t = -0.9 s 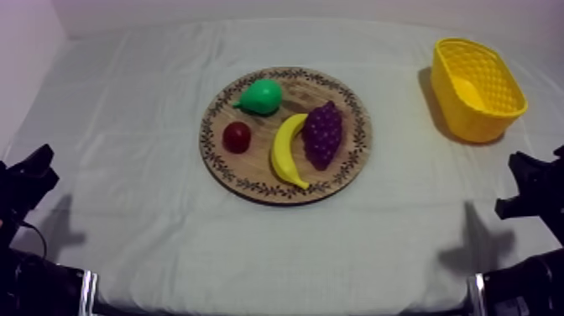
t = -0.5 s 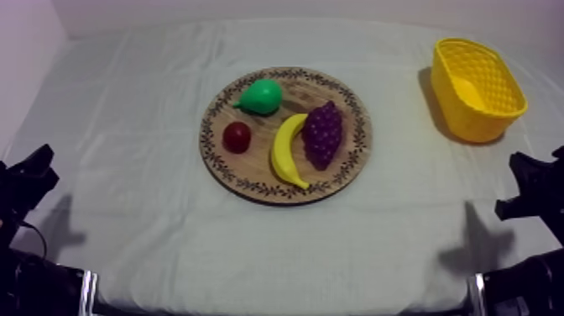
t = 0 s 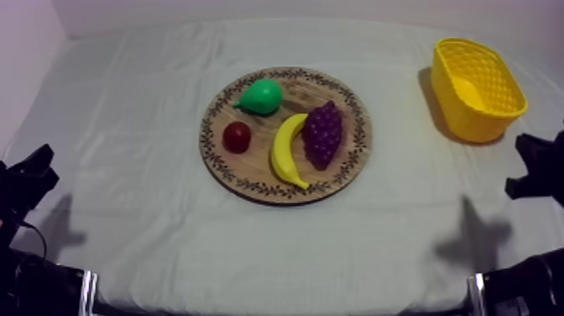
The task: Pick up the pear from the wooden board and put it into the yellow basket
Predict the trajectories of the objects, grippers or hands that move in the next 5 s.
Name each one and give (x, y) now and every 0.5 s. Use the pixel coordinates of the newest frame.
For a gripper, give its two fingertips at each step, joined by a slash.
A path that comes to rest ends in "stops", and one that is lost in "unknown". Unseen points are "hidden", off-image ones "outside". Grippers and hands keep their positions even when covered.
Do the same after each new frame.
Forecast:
green toy pear: (261, 97) (261, 97) (261, 97) (261, 97) (261, 97) (261, 97) (261, 97) (261, 97) (260, 98) (263, 92) (276, 69)
robot's right gripper: (518, 143)/(518, 143) (526, 64)/(527, 64) outside outside (328, 28)/(334, 19) (302, 60)/(322, 23) (275, 83)/(295, 48) (256, 98)/(277, 66) (256, 111)/(277, 79) (260, 107)/(274, 85) (278, 79)/(292, 59)

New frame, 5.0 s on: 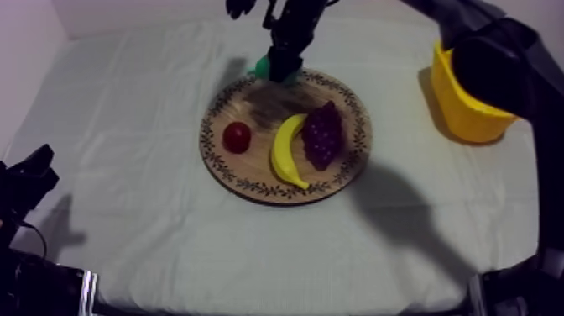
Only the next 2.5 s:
green toy pear: (276, 69) (357, 18) (450, 19) (475, 72) (466, 93) (460, 98)
robot's right gripper: (278, 79)/(292, 59) (349, 32)/(367, 15) (445, 24)/(468, 20) (476, 61)/(501, 62) (479, 66)/(514, 69) (520, 60)/(549, 63)

